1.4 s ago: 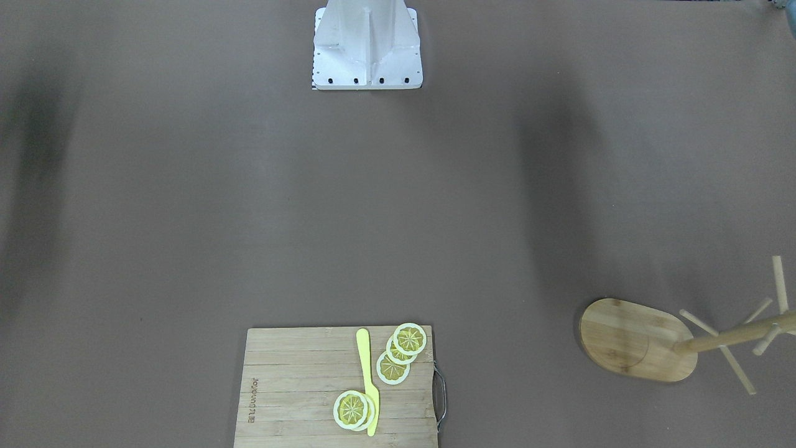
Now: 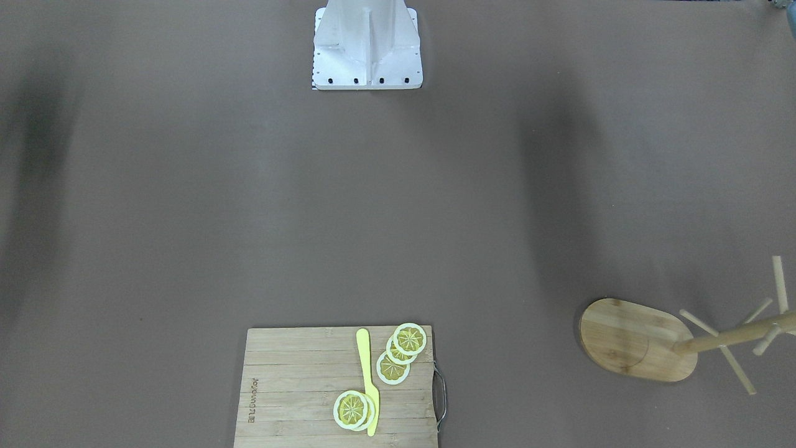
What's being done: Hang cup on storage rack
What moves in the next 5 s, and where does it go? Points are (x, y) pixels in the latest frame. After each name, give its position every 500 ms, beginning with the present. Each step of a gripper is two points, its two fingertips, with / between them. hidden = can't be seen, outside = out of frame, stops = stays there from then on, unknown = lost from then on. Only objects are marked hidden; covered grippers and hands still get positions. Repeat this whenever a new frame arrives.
robot's right gripper: outside outside outside outside outside outside outside outside outside outside (108, 256)/(105, 258)

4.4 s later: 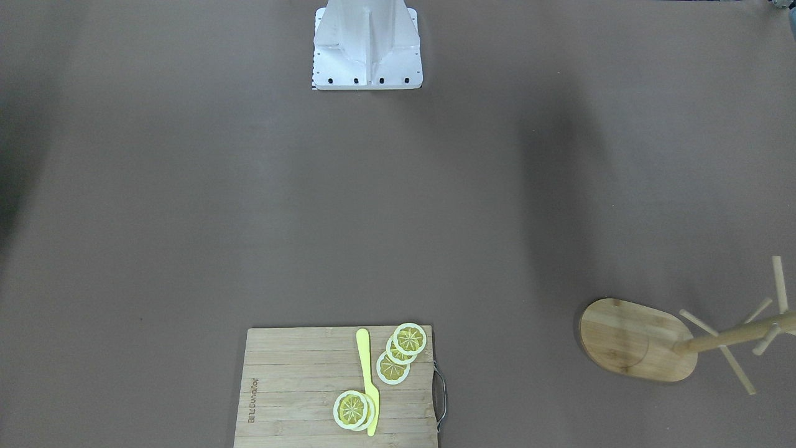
blue mug: hidden hidden (318, 214) (339, 214) (366, 213) (388, 213) stops
robot's left gripper: outside outside outside outside outside outside outside/(789, 164) (720, 196)/(674, 168) (608, 218)/(570, 181) (515, 226)/(481, 193) (453, 214)/(422, 183)
robot's right gripper: outside (35, 262)/(32, 264) (265, 227)/(263, 228) (340, 210)/(338, 212) (360, 207)/(359, 209) (377, 202)/(367, 210) (397, 194)/(357, 219) (362, 216)/(313, 237) (269, 244)/(218, 257) (230, 259)/(179, 267) (226, 263)/(175, 270)

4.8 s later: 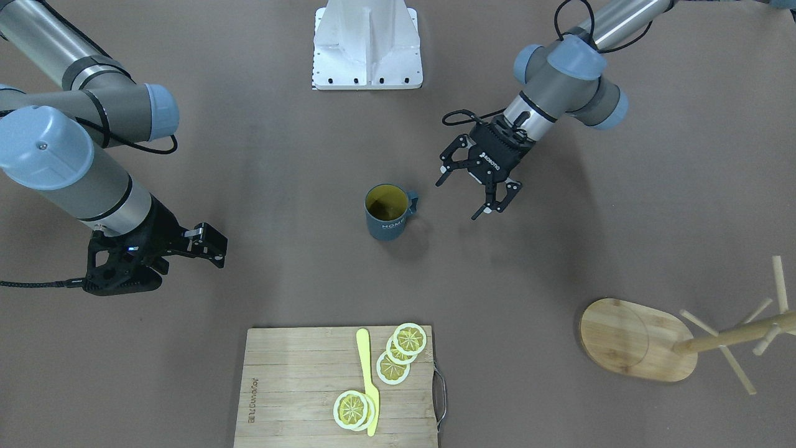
blue mug: (388, 213) (388, 213) (388, 213) (387, 213) (387, 213) (387, 216) (416, 230) (500, 264) (598, 279) (696, 293) (725, 303)
robot's left gripper: (473, 217)/(440, 186) (429, 204)/(402, 174) (418, 204)/(395, 177) (424, 213)/(400, 186) (415, 213)/(401, 197) (397, 202)/(391, 194) (425, 212)/(417, 204) (508, 234)/(503, 227) (617, 242)/(625, 236) (689, 254)/(705, 249) (710, 267)/(728, 262)
robot's right gripper: (225, 263)/(174, 270) (227, 264)/(176, 270) (232, 264)/(181, 270) (238, 263)/(187, 270) (242, 262)/(191, 268) (243, 261)/(193, 267) (245, 260)/(194, 266) (248, 259)/(197, 266) (254, 258)/(203, 266) (263, 256)/(211, 263) (265, 255)/(214, 262)

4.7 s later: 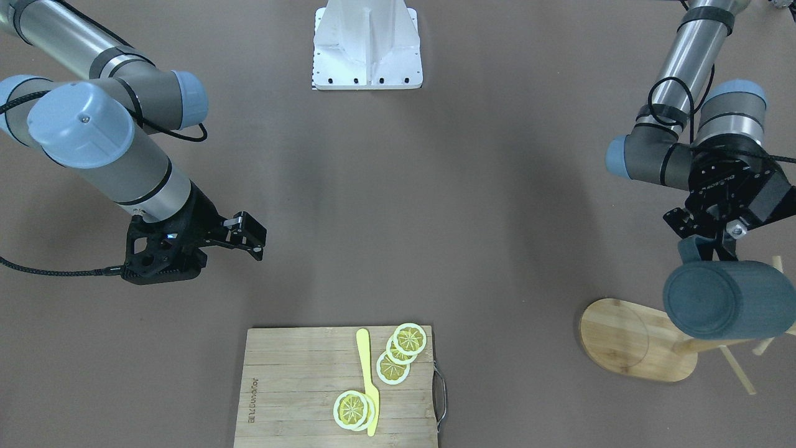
blue mug: (729, 297) (724, 306) (719, 314) (724, 322) (730, 330) (737, 332) (740, 336) (741, 342) (741, 347) stops
robot's left gripper: (702, 259)/(719, 253) (705, 270)/(722, 265) (693, 278)/(709, 273) (697, 291)/(713, 288) (704, 298)/(719, 294) (713, 299)/(728, 296) (717, 301)/(732, 298) (719, 299)/(738, 296) (704, 292)/(762, 282) (712, 264)/(780, 248) (714, 239)/(787, 219)
robot's right gripper: (263, 255)/(212, 262) (266, 255)/(215, 262) (269, 255)/(218, 262) (271, 254)/(221, 261) (273, 254)/(222, 261) (273, 254)/(223, 261) (275, 253)/(225, 261) stops

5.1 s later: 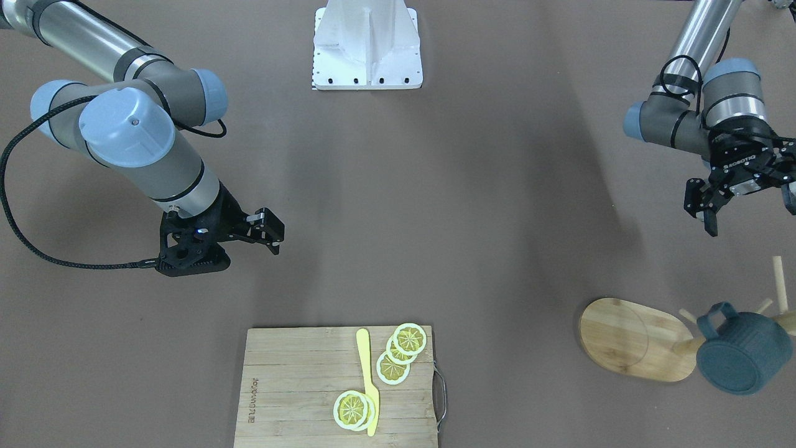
robot's left gripper: (715, 233)/(788, 212) (731, 190)/outside (765, 151)/outside outside outside outside outside outside outside outside outside
robot's right gripper: (279, 250)/(229, 257) (230, 267)/(179, 271) (78, 290)/(21, 293) outside outside outside outside outside outside outside outside

